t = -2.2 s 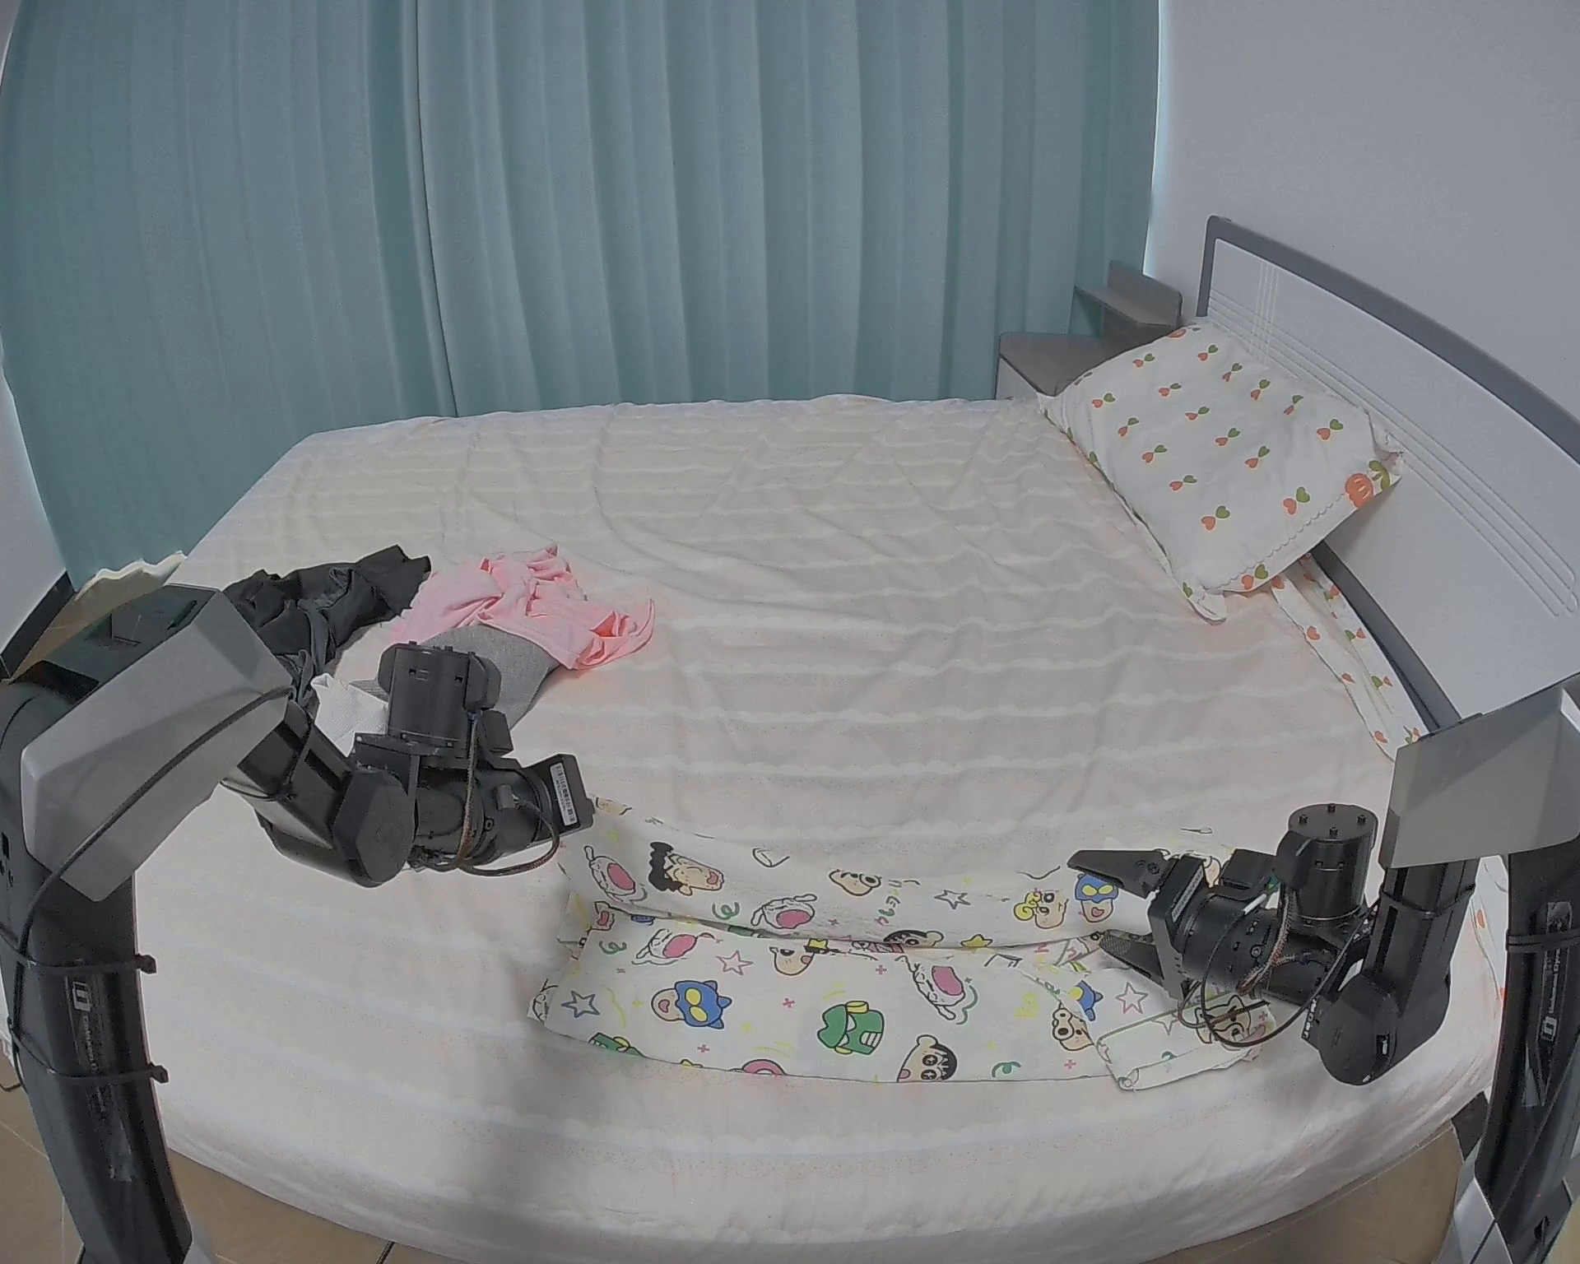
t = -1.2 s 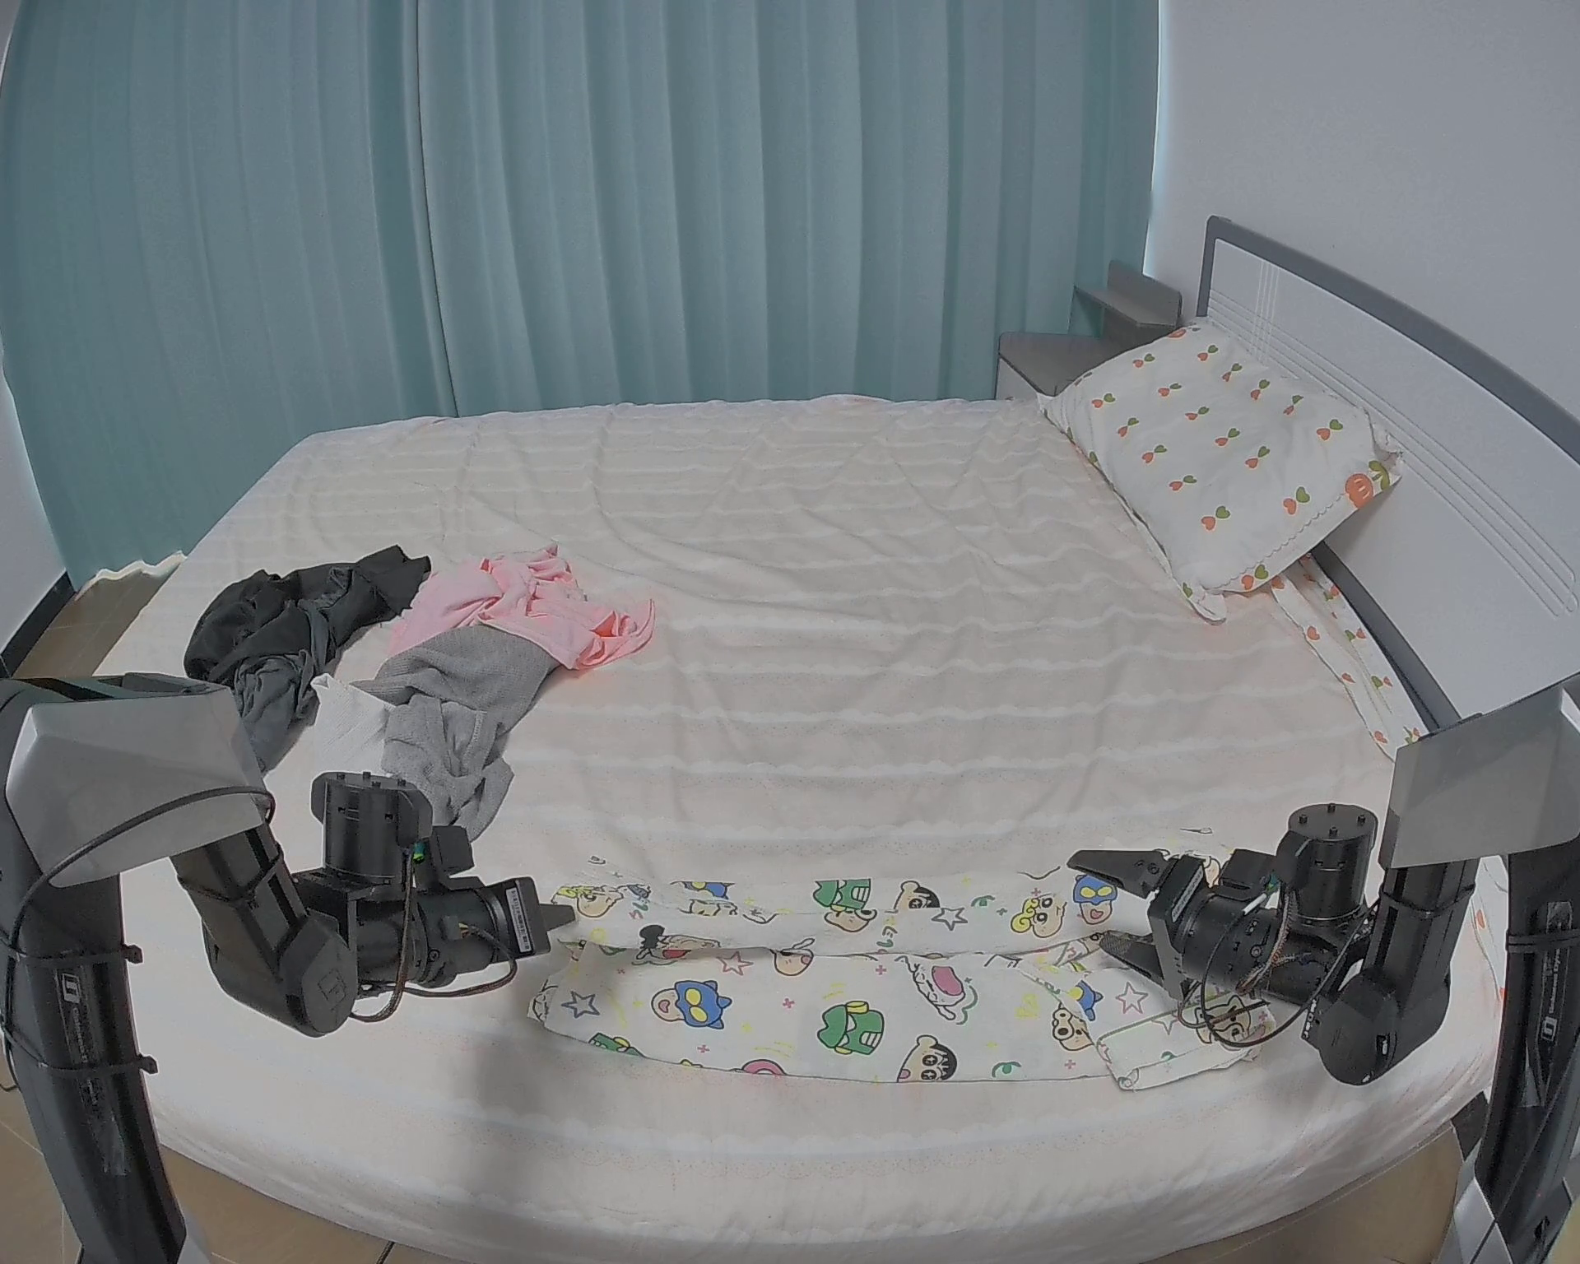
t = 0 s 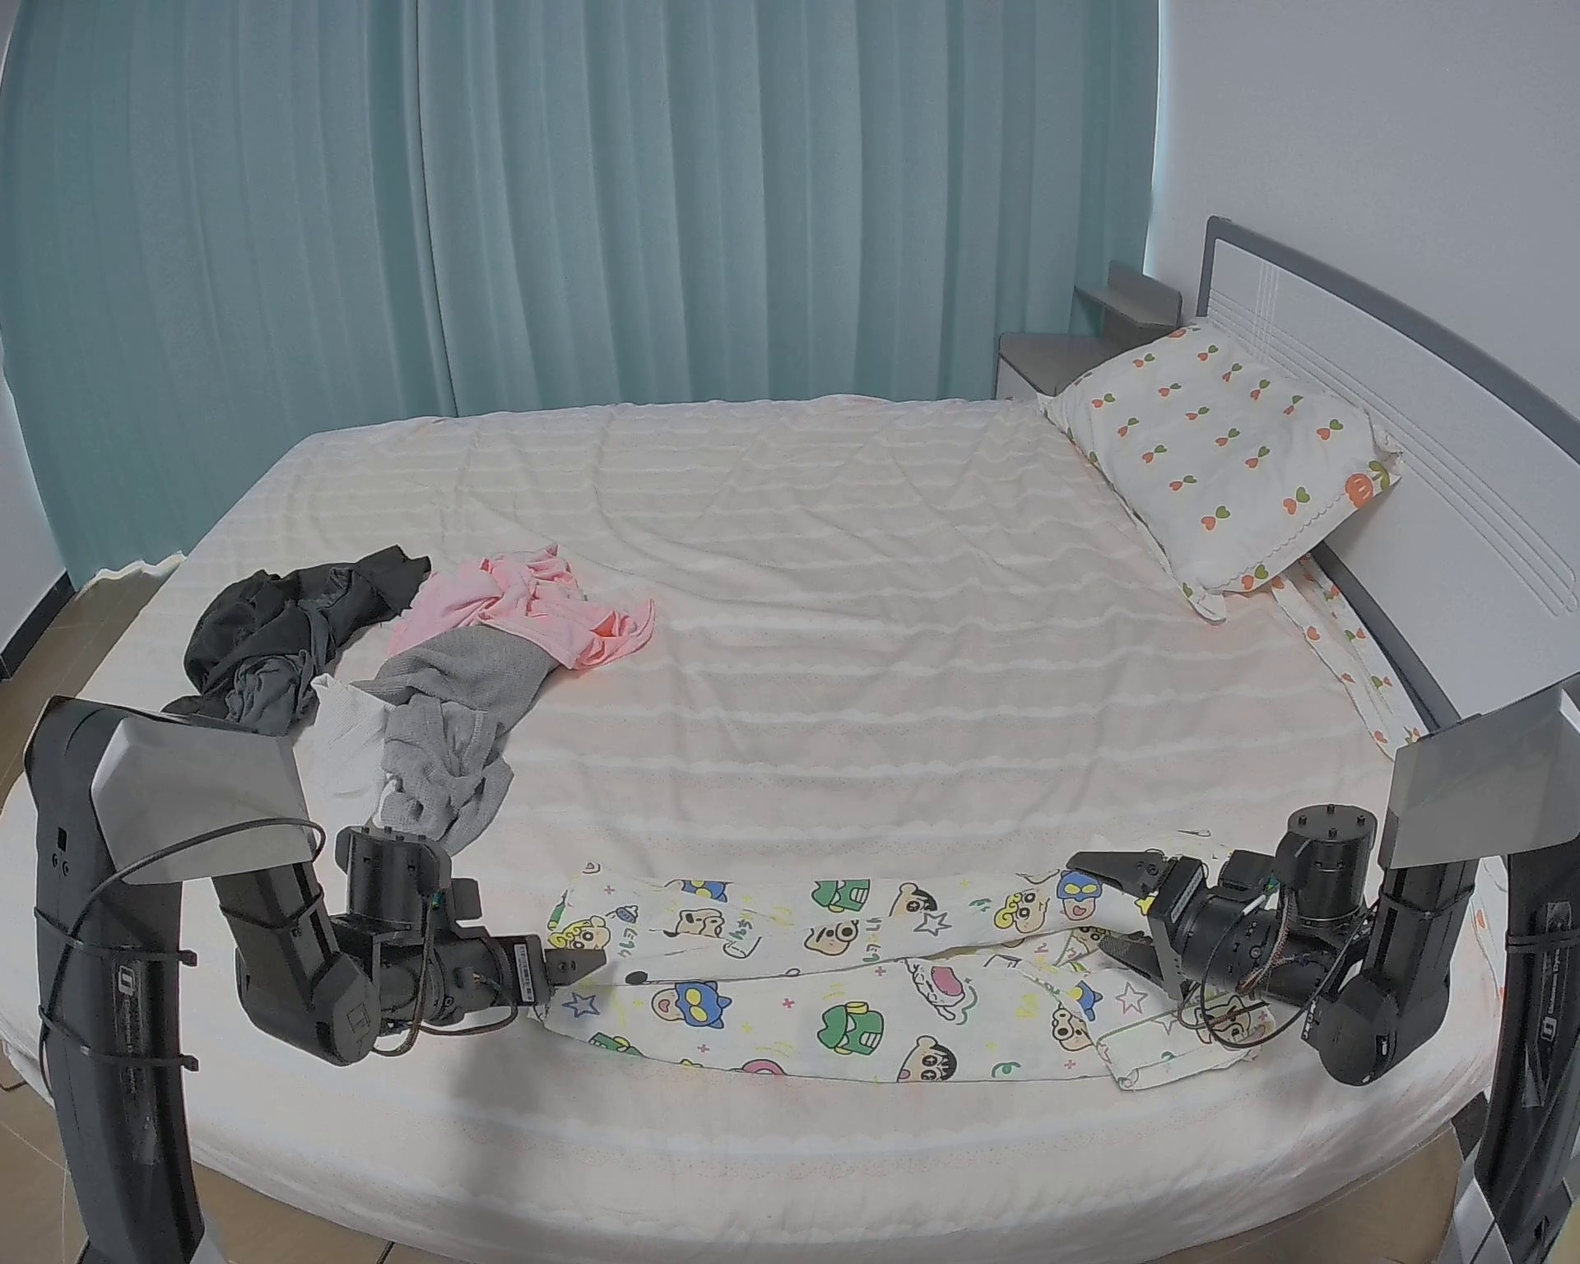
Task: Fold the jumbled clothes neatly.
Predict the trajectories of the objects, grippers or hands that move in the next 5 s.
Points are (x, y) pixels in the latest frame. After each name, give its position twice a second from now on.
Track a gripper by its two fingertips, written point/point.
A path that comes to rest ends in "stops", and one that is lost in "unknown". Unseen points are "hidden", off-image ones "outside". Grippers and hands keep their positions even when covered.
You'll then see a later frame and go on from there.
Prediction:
white cartoon-print shirt: (913, 970) (913, 970) (913, 970) (904, 968) (844, 953) (696, 947) (622, 942) (657, 940) (698, 943) (728, 952) (731, 960)
robot's left gripper: (509, 955)/(599, 950) (556, 959)/(648, 957) (612, 962)/(622, 962) (583, 931)/(588, 930) (501, 888)/(506, 887) (333, 851)/(337, 849) (221, 799)/(224, 796) (420, 791)/(425, 789) (702, 830)/(708, 829) (791, 859)/(797, 859) (723, 879)/(843, 865)
robot's right gripper: (1074, 862)/(1104, 940) (1073, 866)/(1104, 942) (1073, 866)/(1104, 942) (1085, 850)/(1113, 929) (1133, 811)/(1151, 896) (1136, 806)/(1154, 892) (1134, 810)/(1152, 895) (1130, 814)/(1149, 899) (1127, 817)/(1146, 902) stops

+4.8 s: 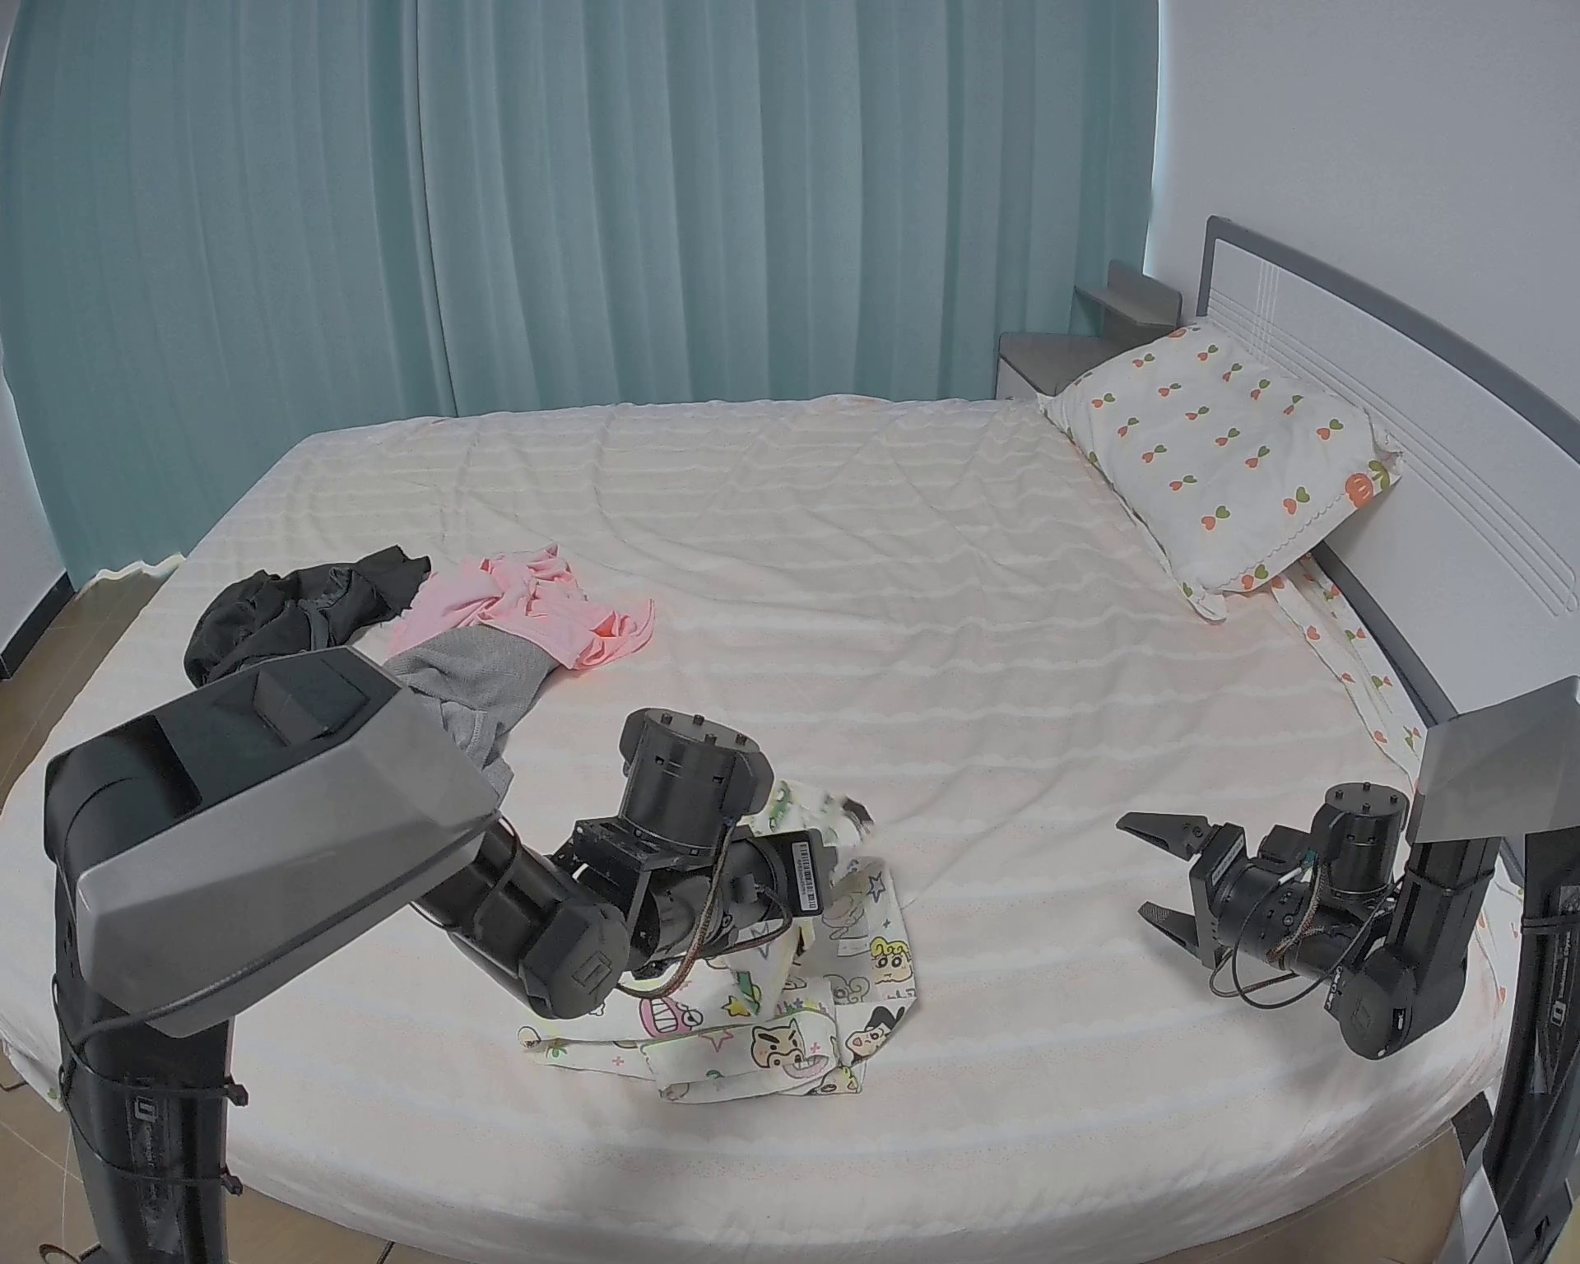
white cartoon-print shirt: (731, 955) (731, 963) (728, 954) (723, 938) (721, 931) (721, 928) (739, 928) (807, 930) (893, 934) (915, 938) (916, 938)
robot's left gripper: (758, 866)/(836, 857) (660, 895)/(777, 867) (542, 903)/(598, 813) (533, 945)/(582, 855) (533, 951)/(583, 862) (539, 950)/(590, 861) (538, 954)/(589, 866) (538, 952)/(589, 865) (536, 957)/(591, 873) stops
robot's right gripper: (1124, 823)/(1144, 907) (1120, 825)/(1141, 909) (1113, 835)/(1137, 915) (1104, 850)/(1132, 926) (1103, 851)/(1131, 927) (1102, 852)/(1131, 927) (1102, 852)/(1131, 928) (1102, 842)/(1131, 916) (1029, 862)/(1080, 908) (1049, 912)/(1108, 950) (1037, 921)/(1099, 947)

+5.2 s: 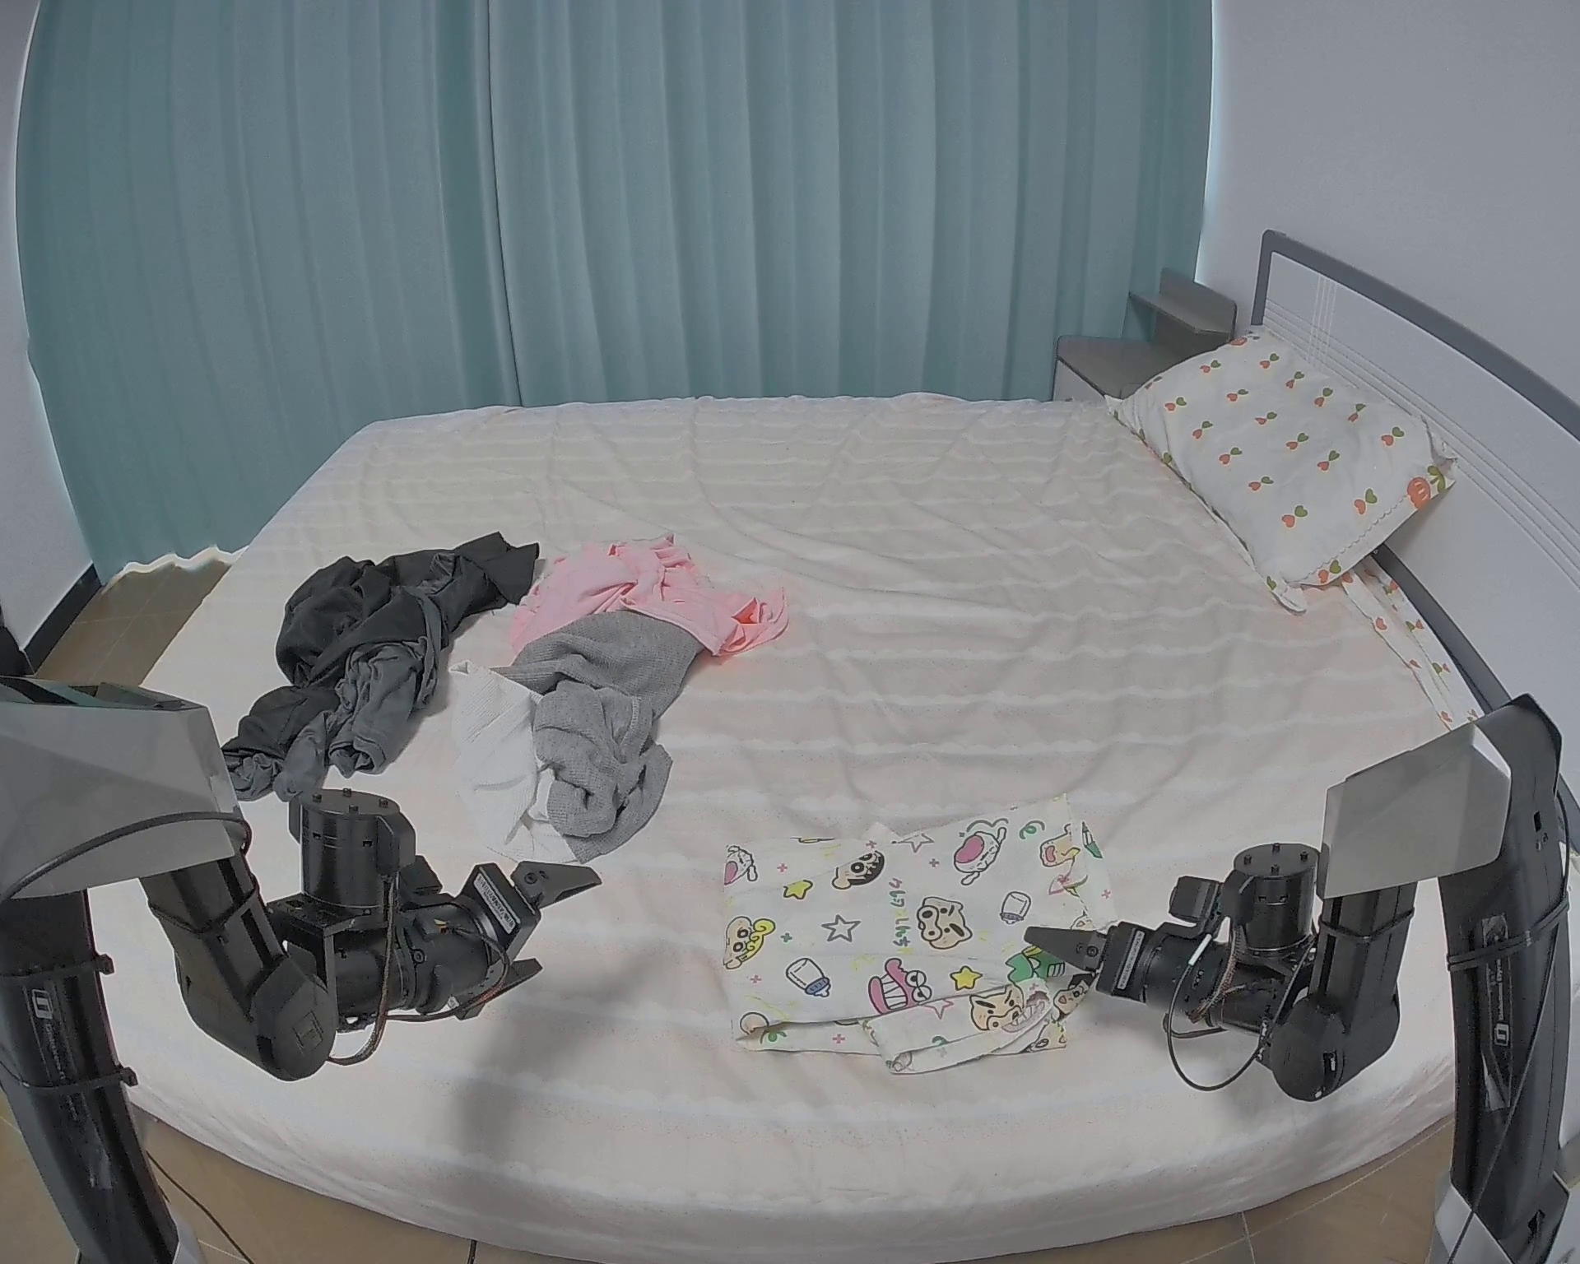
robot's right gripper: (1034, 934)/(1091, 950) (1079, 956)/(1082, 957) (1102, 957)/(1104, 958) (1104, 998)/(1107, 998) (1086, 942)/(1151, 954) (1053, 813)/(1121, 837) (1024, 826)/(1093, 848) (1049, 828)/(1062, 832) (1070, 795)/(1073, 797) (1072, 780)/(1082, 784) (1078, 821)/(1143, 855)

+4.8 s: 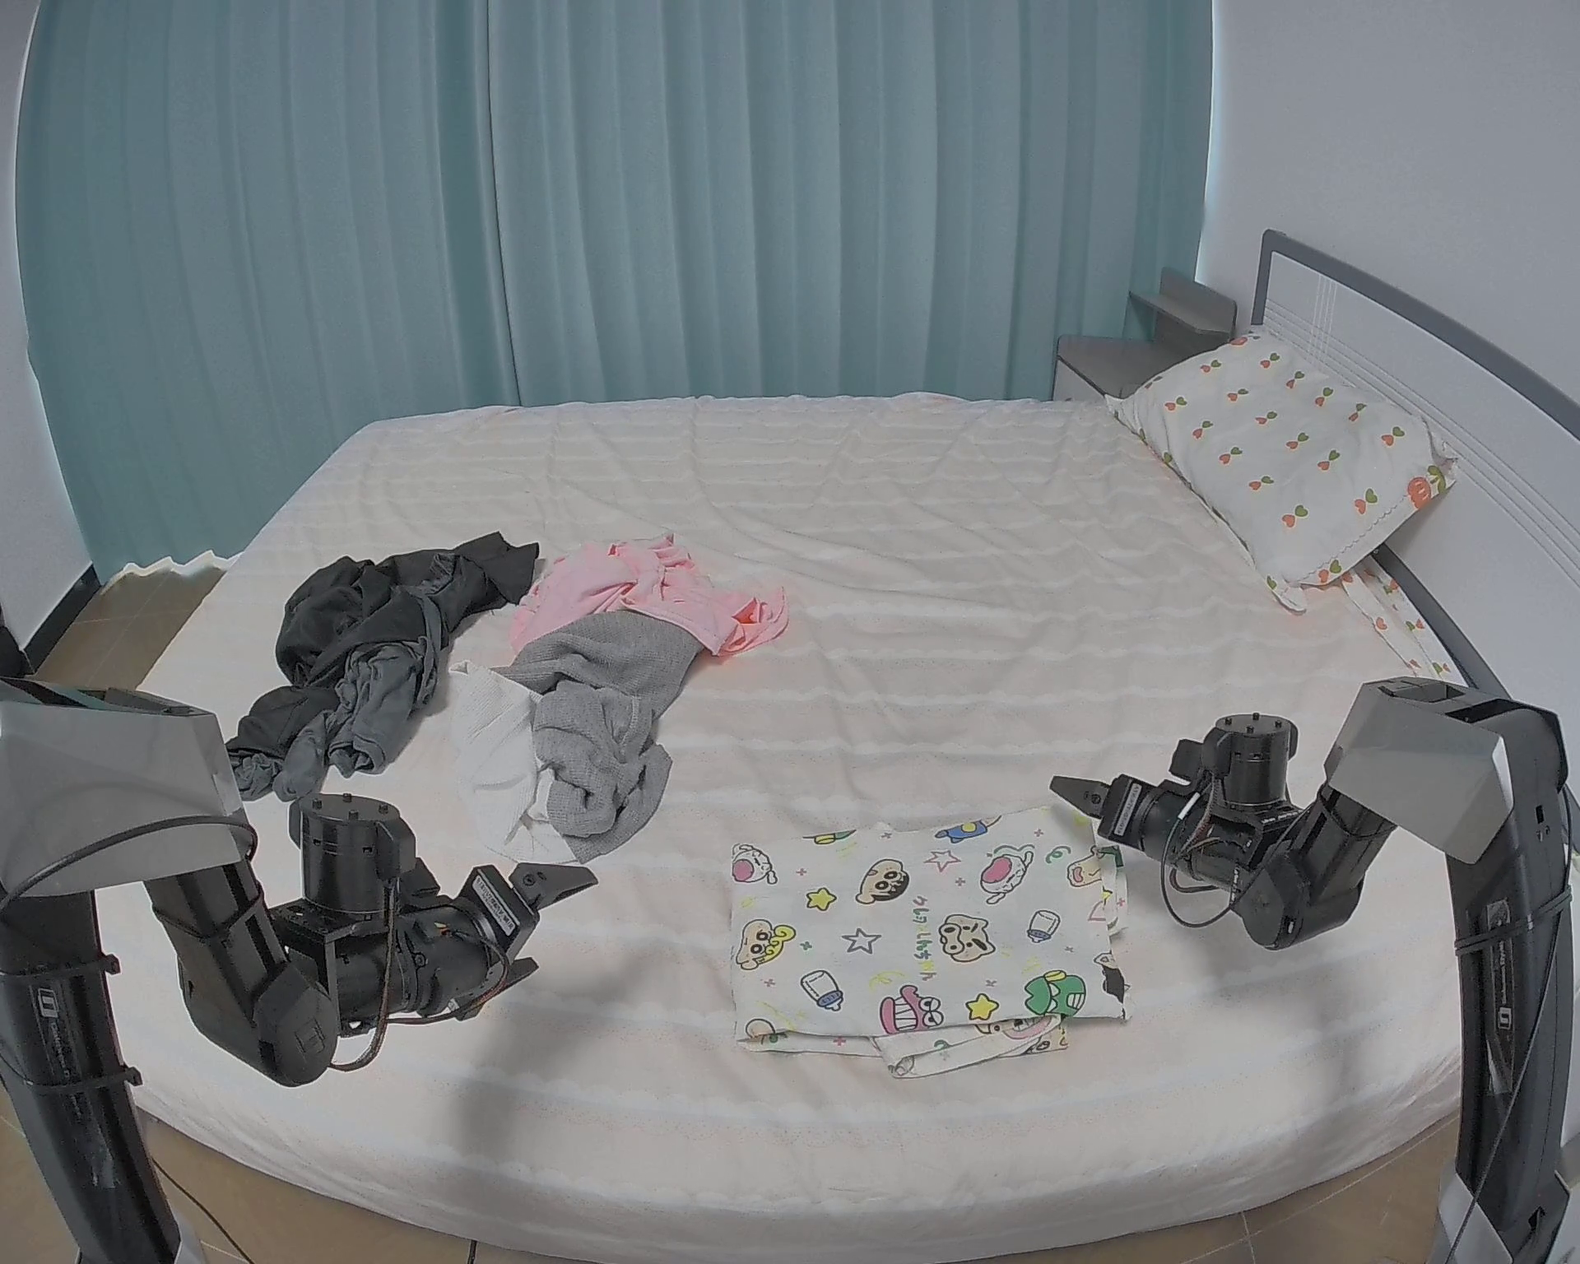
white cartoon-print shirt: (931, 936) (931, 936) (931, 936) (931, 936) (921, 936) (874, 937) (827, 938) (667, 930) (569, 930) stops
robot's left gripper: (533, 963)/(591, 883) (603, 946)/(679, 887) (690, 958)/(791, 942) (726, 956)/(828, 949) (762, 953)/(801, 950) (756, 947)/(761, 947) (648, 932)/(653, 931) (482, 921)/(486, 919) (404, 920)/(407, 917) (367, 948)/(440, 899) (321, 850)/(385, 783)
robot's right gripper: (1063, 785)/(1130, 811) (1083, 873)/(1136, 928) (1074, 908)/(1126, 966) (1067, 916)/(1121, 972) (1065, 918)/(1119, 974) (1066, 918)/(1120, 974) (1066, 918)/(1120, 975) (1066, 918)/(1120, 975) (1066, 918)/(1120, 975) (1066, 918)/(1120, 974) (1128, 802)/(1190, 855)

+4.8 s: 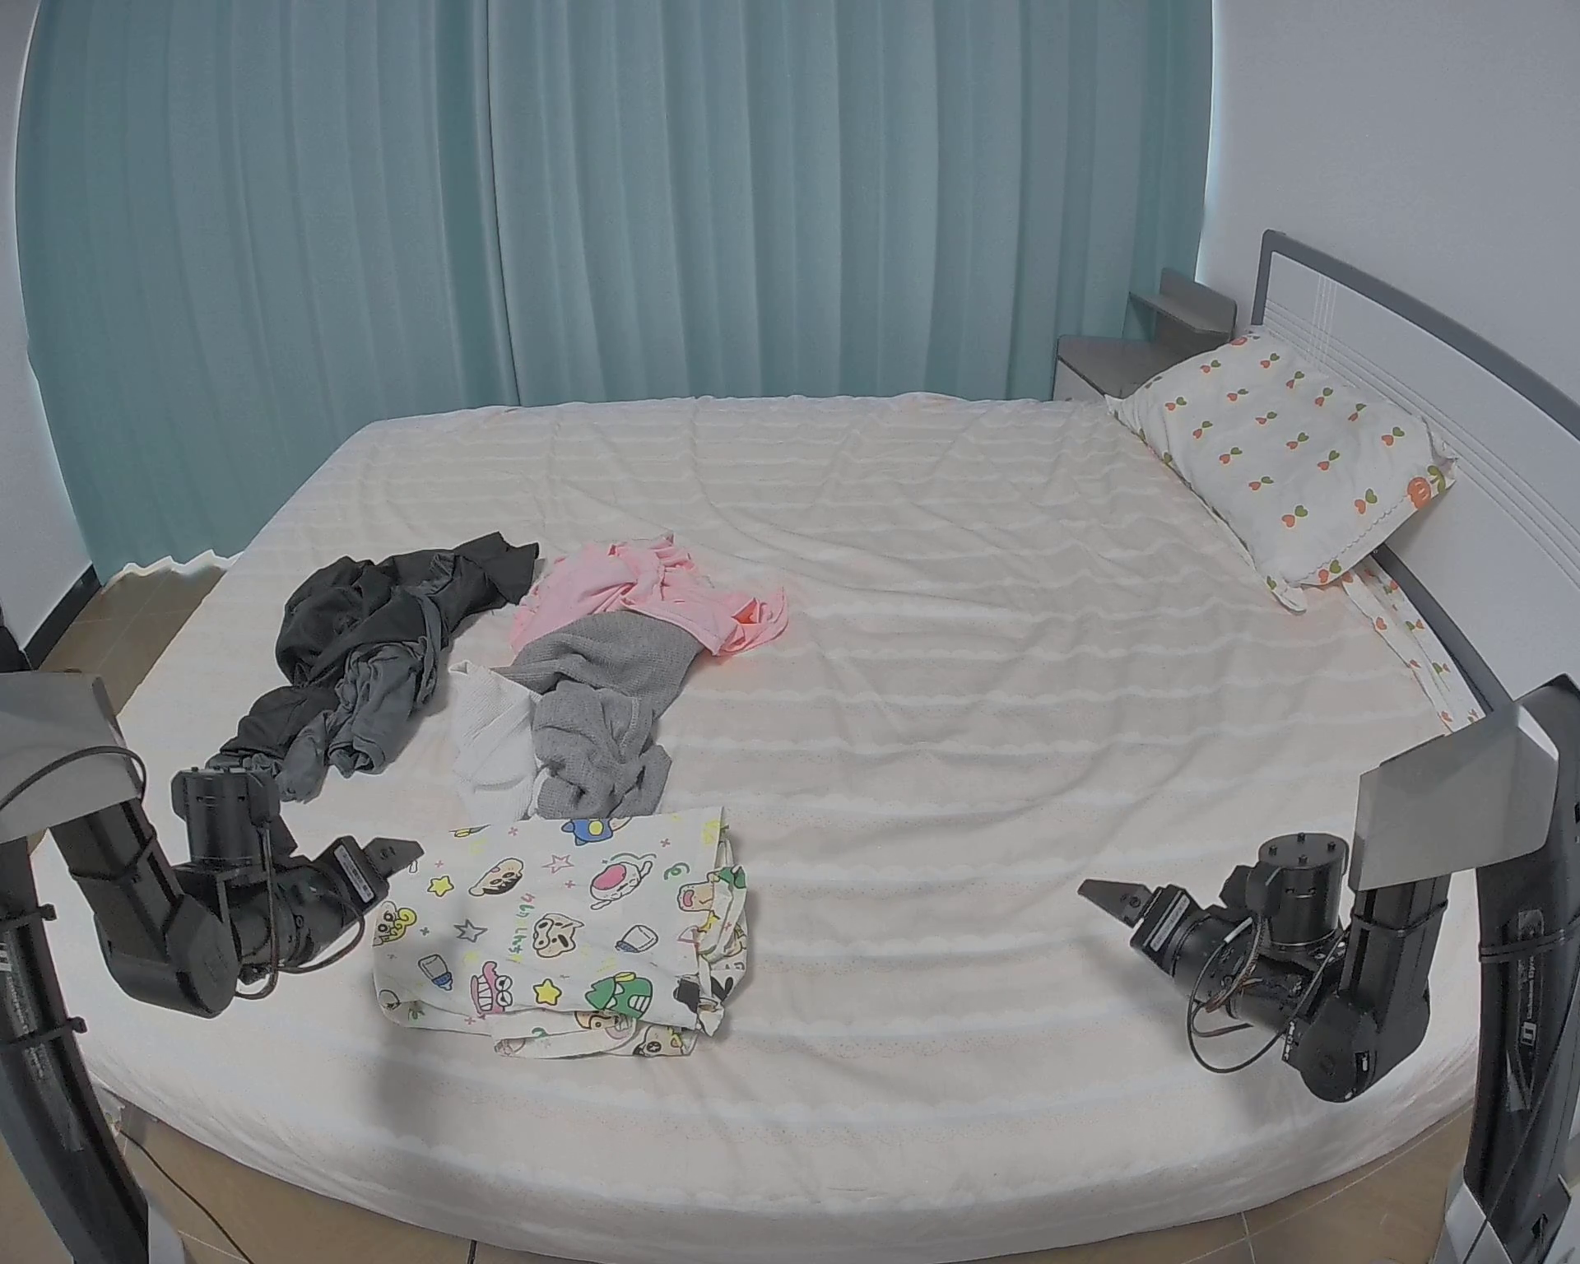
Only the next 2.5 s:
robot's left gripper: (343, 902)/(410, 841) (285, 791)/(344, 721) (234, 858)/(287, 820) (180, 1015)/(246, 1072) (84, 1068)/(198, 1136) (20, 1021)/(134, 1071)
robot's right gripper: (1094, 871)/(1152, 927) (1221, 758)/(1301, 781) (1381, 883)/(1466, 862) (1481, 1022)/(1564, 973) (1477, 1073)/(1566, 992) (1484, 1067)/(1572, 993)

